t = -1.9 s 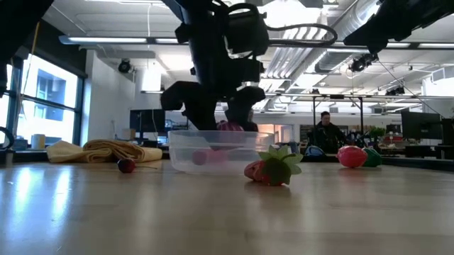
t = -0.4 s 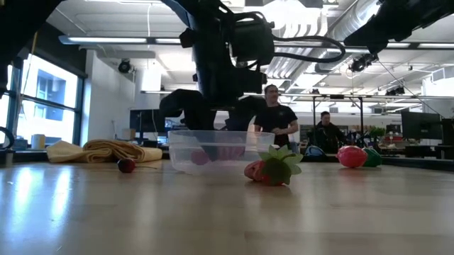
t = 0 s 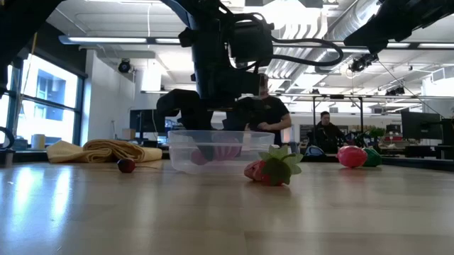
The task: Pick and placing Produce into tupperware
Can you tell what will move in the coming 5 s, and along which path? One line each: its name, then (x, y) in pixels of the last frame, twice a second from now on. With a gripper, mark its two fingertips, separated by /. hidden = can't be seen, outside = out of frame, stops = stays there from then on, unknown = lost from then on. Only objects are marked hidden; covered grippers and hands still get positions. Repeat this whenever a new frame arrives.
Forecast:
small red toy berry: (201, 157) (201, 157) (201, 157) (201, 157) (201, 157) (201, 157) (197, 158) (188, 158) (185, 158) stops
clear plastic container: (221, 152) (221, 152) (221, 152) (221, 152) (221, 152) (221, 152) (221, 152) (218, 152) (214, 152) stops
robot's left gripper: (235, 156)/(211, 160) (237, 155)/(214, 160) (244, 153)/(224, 158) (244, 153)/(225, 158) (243, 153)/(225, 158) (238, 154)/(219, 159) (236, 161)/(217, 166) (239, 161)/(210, 167) (240, 154)/(209, 159) (242, 125)/(212, 127) (238, 120)/(216, 122)

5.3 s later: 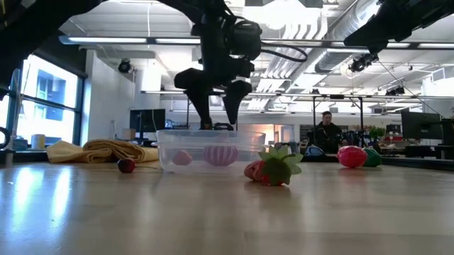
red toy tomato: hidden hidden hidden hidden hidden hidden hidden hidden hidden (221, 129) (214, 107)
robot's left gripper: (230, 123)/(206, 123) (223, 141)/(198, 141) (229, 145)/(204, 147) (227, 154)/(203, 156) (228, 155)/(205, 158) (226, 158)/(202, 161) (224, 158)/(207, 160) (223, 158)/(208, 160) (224, 158)/(209, 160) (227, 132)/(212, 134) (220, 107)/(202, 106)

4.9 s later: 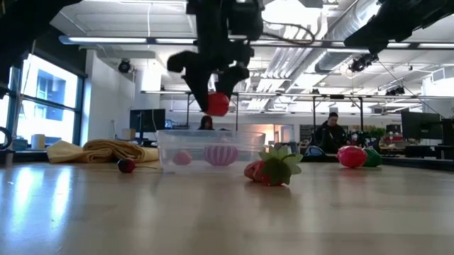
red toy tomato: (216, 104) (203, 117) (193, 132) (188, 141) (187, 150) stops
robot's left gripper: (222, 110)/(205, 110) (211, 118)/(189, 118) (200, 141)/(178, 141) (201, 144)/(178, 145) (202, 143)/(178, 145) (182, 100)/(164, 100) (143, 96)/(128, 102) (127, 131)/(105, 131) (136, 155)/(118, 160) (135, 166)/(117, 172) (140, 174)/(120, 180)

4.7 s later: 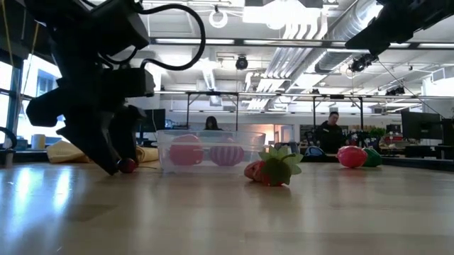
dark red cherry: (126, 166) (126, 166) (126, 166) (126, 166) (127, 166) (143, 139) (161, 105) (179, 107) (186, 125) (185, 136) (182, 146)
robot's left gripper: (138, 168)/(120, 175) (138, 174)/(120, 181) (134, 177)/(122, 181) (132, 177)/(125, 180) (132, 177)/(127, 179) (134, 152)/(130, 154) (162, 99)/(159, 100) (185, 113)/(180, 115) (194, 136)/(189, 138) (192, 148)/(187, 150) (192, 153)/(187, 155)

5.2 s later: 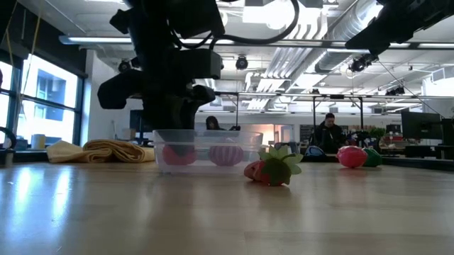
dark red cherry: (181, 150) (180, 153) (179, 157) stops
robot's left gripper: (191, 154)/(186, 156) (190, 154)/(180, 157) (209, 122)/(198, 126) (231, 100)/(214, 105) (272, 108)/(253, 114) (271, 137)/(250, 143) (274, 150)/(251, 156) (281, 151)/(257, 158) (284, 150)/(260, 157) (291, 147)/(268, 155) (287, 147)/(266, 155)

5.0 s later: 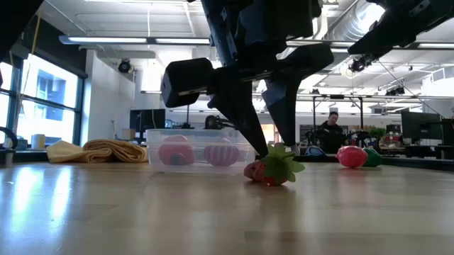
strawberry with green leaves: (278, 168) (279, 168) (278, 168) (274, 168) (277, 169) (276, 169) (275, 161) (269, 121) (257, 100) (237, 104) (218, 113)
robot's left gripper: (287, 147)/(266, 155) (287, 146)/(267, 154) (291, 146)/(254, 158) (288, 171)/(258, 181) (291, 169)/(260, 179) (288, 171)/(258, 180) (287, 171)/(265, 179) (288, 146)/(265, 154) (251, 95)/(233, 97) (234, 100)/(217, 99) (227, 120)/(211, 121)

